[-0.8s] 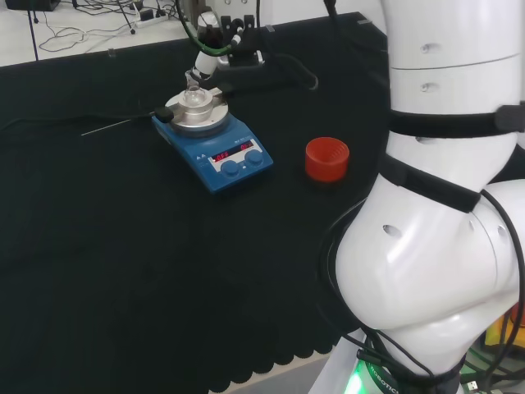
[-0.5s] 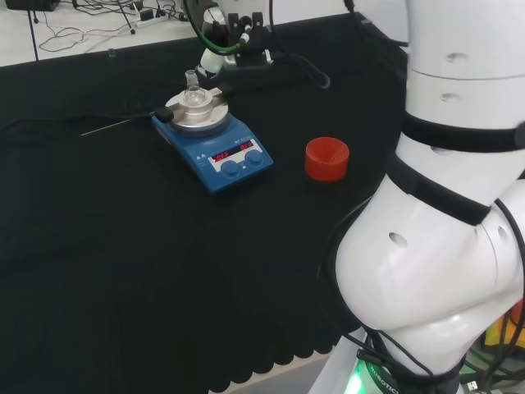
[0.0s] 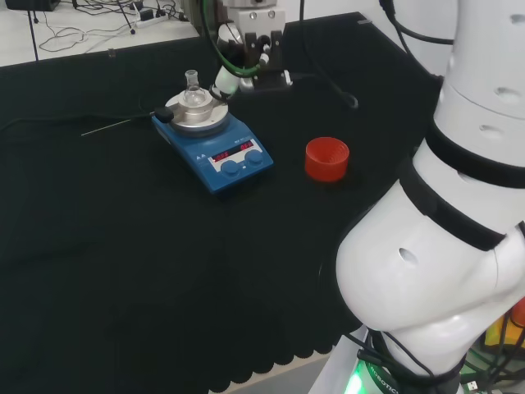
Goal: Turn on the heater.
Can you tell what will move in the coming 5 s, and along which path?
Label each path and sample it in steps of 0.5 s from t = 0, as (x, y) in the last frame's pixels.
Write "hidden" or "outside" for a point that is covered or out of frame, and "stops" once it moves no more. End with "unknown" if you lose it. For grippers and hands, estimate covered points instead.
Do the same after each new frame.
robot's hand: (220, 80) (229, 115) (237, 140) (250, 152) (252, 159) (253, 162) (256, 161) (256, 163) stops

